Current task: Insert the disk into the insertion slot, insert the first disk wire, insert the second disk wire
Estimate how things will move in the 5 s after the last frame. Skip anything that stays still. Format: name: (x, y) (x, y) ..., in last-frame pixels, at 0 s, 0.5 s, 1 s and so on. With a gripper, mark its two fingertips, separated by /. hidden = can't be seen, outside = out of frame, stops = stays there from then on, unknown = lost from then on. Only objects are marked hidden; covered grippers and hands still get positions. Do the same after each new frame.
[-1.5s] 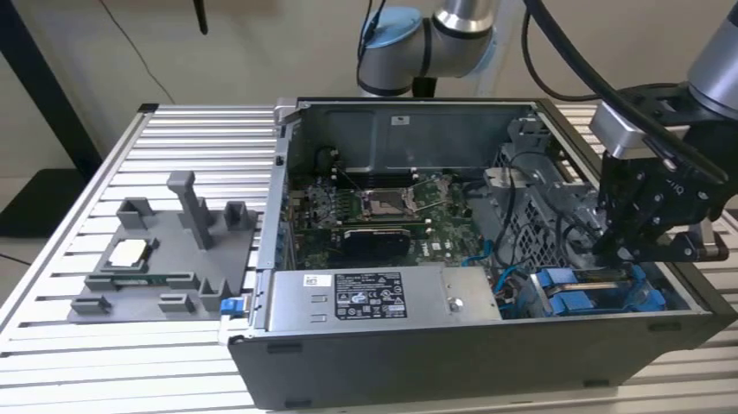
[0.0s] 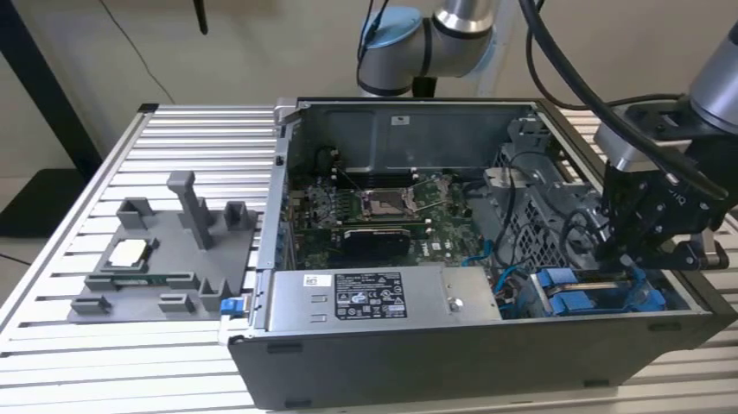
gripper: (608, 260)/(613, 267) (608, 262)/(613, 269) (608, 262)/(613, 269) (608, 262)/(612, 269) (607, 263)/(612, 270) (604, 267)/(609, 274) (607, 258)/(615, 271) (614, 248)/(623, 261) (621, 239)/(630, 252) (624, 234)/(634, 247) (625, 234)/(634, 247)

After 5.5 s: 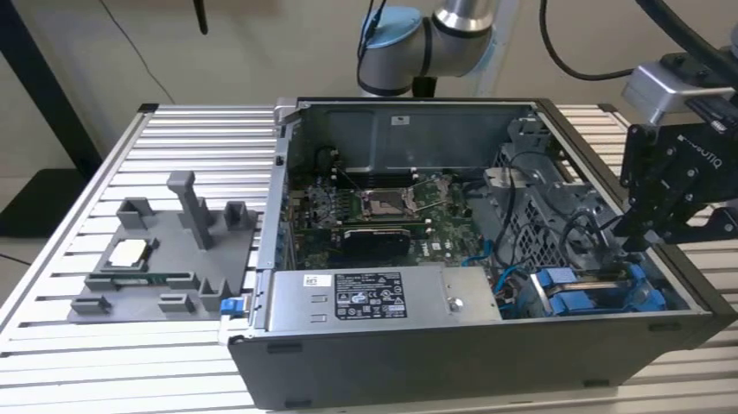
gripper: (625, 233)/(635, 247) (630, 233)/(640, 247) (636, 233)/(646, 246) (641, 232)/(651, 246) (643, 230)/(653, 243) (644, 226)/(655, 240) (646, 223)/(656, 237) (646, 218)/(655, 231) (647, 220)/(656, 233) stops

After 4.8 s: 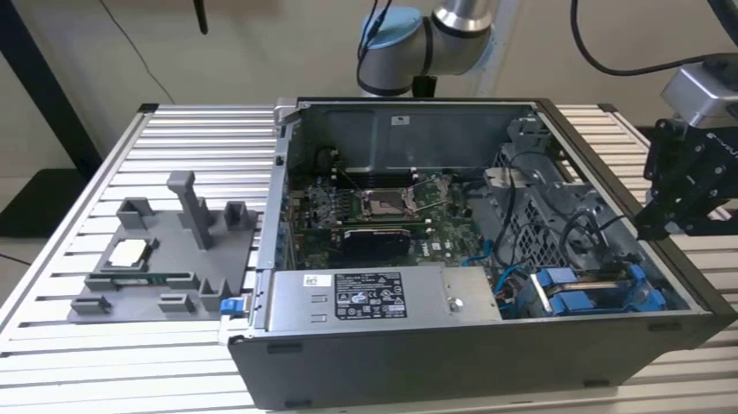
black disk cable: (594, 230) (593, 230) (591, 228) (589, 225) (586, 223) (583, 222) (578, 220) (572, 218) (565, 216) stops
gripper: (644, 223)/(653, 236) (642, 224)/(651, 237) (640, 221)/(649, 234) (641, 223)/(644, 228) (641, 223)/(644, 228) (635, 221)/(638, 226) (626, 217)/(629, 222) (609, 217)/(612, 222) (595, 218)/(598, 223) stops

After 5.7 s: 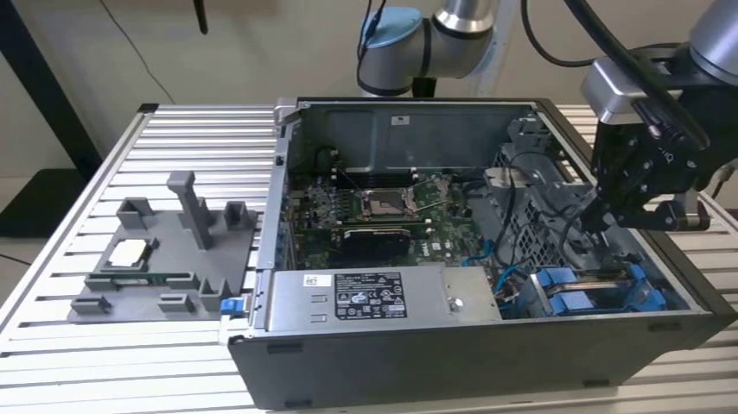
black disk cable: (560, 215) (559, 215) (558, 215) (557, 215) (561, 217) (567, 221) (571, 224) stops
gripper: (592, 220)/(595, 225) (588, 222)/(591, 227) (584, 224)/(586, 229) (580, 227)/(583, 232) (583, 234)/(585, 240) (591, 248)/(593, 253) (593, 258)/(596, 263) stops

